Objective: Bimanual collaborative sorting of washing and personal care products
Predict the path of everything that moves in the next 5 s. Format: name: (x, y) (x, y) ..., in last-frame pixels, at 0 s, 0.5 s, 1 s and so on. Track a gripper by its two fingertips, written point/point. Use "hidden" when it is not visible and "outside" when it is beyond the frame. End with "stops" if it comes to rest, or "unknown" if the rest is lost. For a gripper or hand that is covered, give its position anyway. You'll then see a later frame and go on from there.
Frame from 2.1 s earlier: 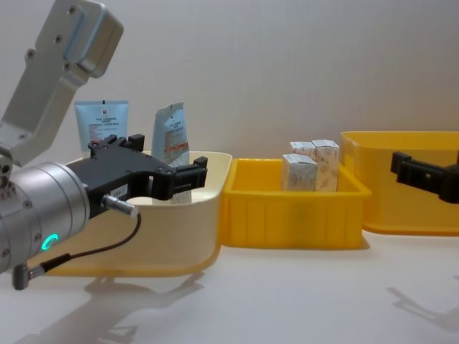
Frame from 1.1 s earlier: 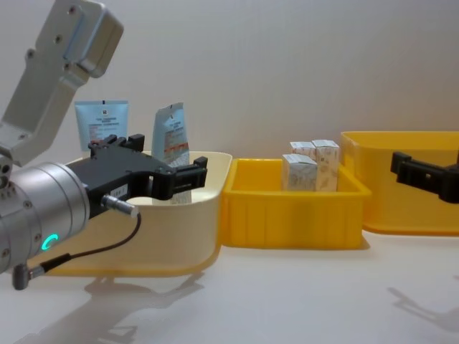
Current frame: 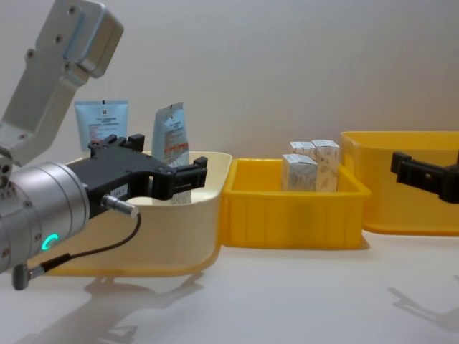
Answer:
white soap box: (299, 193) (299, 193) (299, 193) (299, 193) (299, 193) (299, 193) (299, 193) (295, 193) (287, 192) (281, 186) (282, 159)
right gripper: (396, 163)/(458, 159) (383, 161)/(449, 153) (339, 150)/(399, 145) (316, 131)/(364, 126) (302, 139)/(343, 133) (286, 145)/(328, 141) (271, 155)/(314, 153) (256, 166)/(299, 164) (258, 168)/(291, 165) (260, 164)/(285, 160) (263, 135)/(288, 132)

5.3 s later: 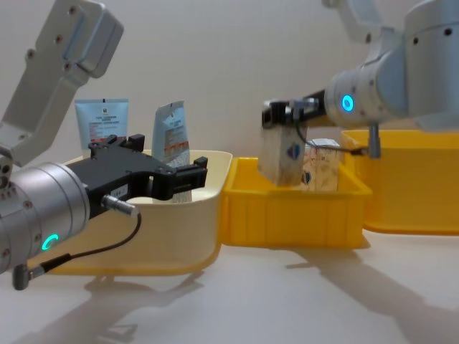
white soap box: (283, 143) (307, 61) (378, 10) (436, 35) (458, 71) hidden hidden hidden hidden hidden hidden
left gripper: (202, 171)/(138, 144) (202, 171)/(138, 144) (202, 171)/(138, 144) (202, 171)/(138, 144) (202, 171)/(138, 144) (202, 171)/(138, 144) (201, 167)/(137, 141) (199, 144)/(139, 120) (189, 152)/(135, 129) (174, 172)/(125, 153) (176, 176)/(129, 159)
right gripper: (265, 118)/(290, 115) (292, 35)/(318, 32) (364, 0)/(389, 0) (427, 21)/(439, 19) (456, 53)/(458, 51) (451, 72)/(458, 71) (447, 79)/(458, 78) stops

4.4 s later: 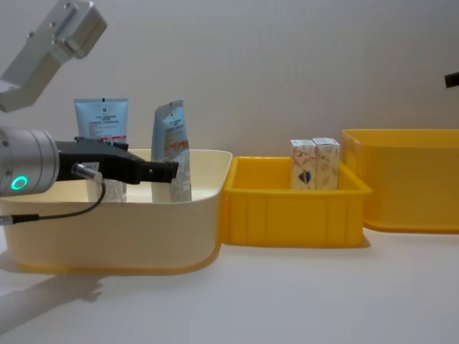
blue and white cleanser tube: (171, 172) (169, 171) (170, 171) (171, 171) (175, 171) (175, 171) (176, 171) (178, 171) (180, 171) (180, 171) (179, 164)
left gripper: (174, 171)/(124, 151) (175, 175)/(128, 158) (181, 170)/(135, 156) (196, 156)/(150, 144) (214, 152)/(166, 142) (213, 163)/(166, 151) (207, 165)/(167, 154) (201, 165)/(171, 155) (195, 164)/(174, 157) (194, 164)/(174, 157) (192, 157)/(173, 150)

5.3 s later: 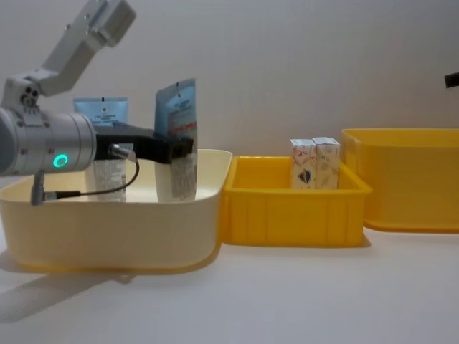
blue and white cleanser tube: (176, 154) (182, 111) (203, 57) (241, 9) (262, 0) (264, 0) (262, 0) (253, 4) (241, 11) (240, 15) (243, 19)
left gripper: (190, 146)/(171, 139) (196, 106)/(176, 100) (217, 52)/(197, 48) (256, 4)/(237, 3) (278, 0)/(258, 0) (281, 0)/(261, 0) (278, 0)/(258, 0) (269, 1)/(250, 1) (255, 2)/(237, 2) (255, 4)/(237, 4) (258, 7)/(240, 7)
right gripper: (447, 81)/(458, 80) (447, 81)/(458, 80) (440, 78)/(458, 74) (418, 69)/(454, 56) (389, 58)/(435, 40) (372, 63)/(413, 42) (367, 81)/(400, 59) (357, 76)/(382, 58) (344, 57)/(362, 46) (326, 75)/(346, 58) (306, 103)/(331, 75)

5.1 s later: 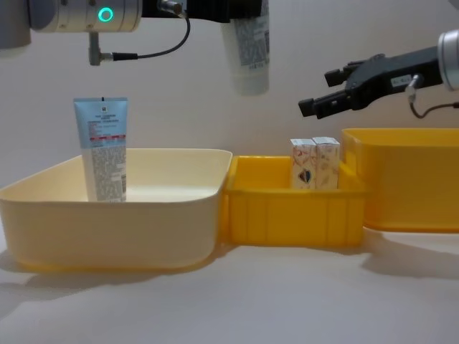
blue and white cleanser tube: (244, 19) (249, 22) (248, 24) (246, 25) (244, 26) (243, 27) (242, 28) (242, 28) (244, 29) (273, 23) (345, 14)
left gripper: (258, 8)/(240, 8) (263, 11)/(245, 11) (262, 13)/(244, 13) (259, 15)/(242, 15) (258, 16)/(240, 16) (257, 17)/(239, 17) (257, 18)/(239, 18) (257, 18)/(239, 18) (268, 19)/(232, 15) (271, 19)/(228, 13) (271, 19)/(228, 13)
right gripper: (302, 108)/(328, 79) (277, 97)/(305, 73) (257, 86)/(287, 73) (241, 78)/(273, 67) (229, 80)/(263, 64) (225, 84)/(255, 65) (226, 84)/(244, 71) (225, 84)/(243, 71) (224, 85)/(242, 72) (255, 80)/(273, 67) (324, 72)/(344, 59)

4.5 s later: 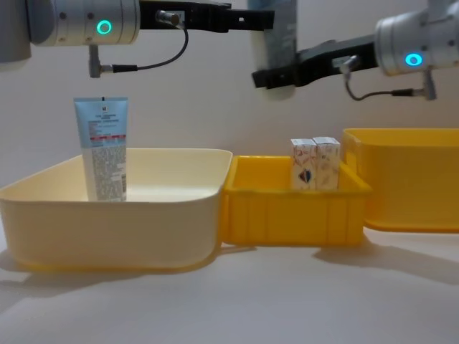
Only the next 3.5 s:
blue and white cleanser tube: (273, 23) (345, 14) (403, 12) (433, 14) hidden hidden hidden hidden
right gripper: (255, 80)/(273, 67) (324, 72)/(344, 59) (382, 70)/(405, 58) (423, 75)/(442, 64) (447, 86)/(454, 76) outside outside outside

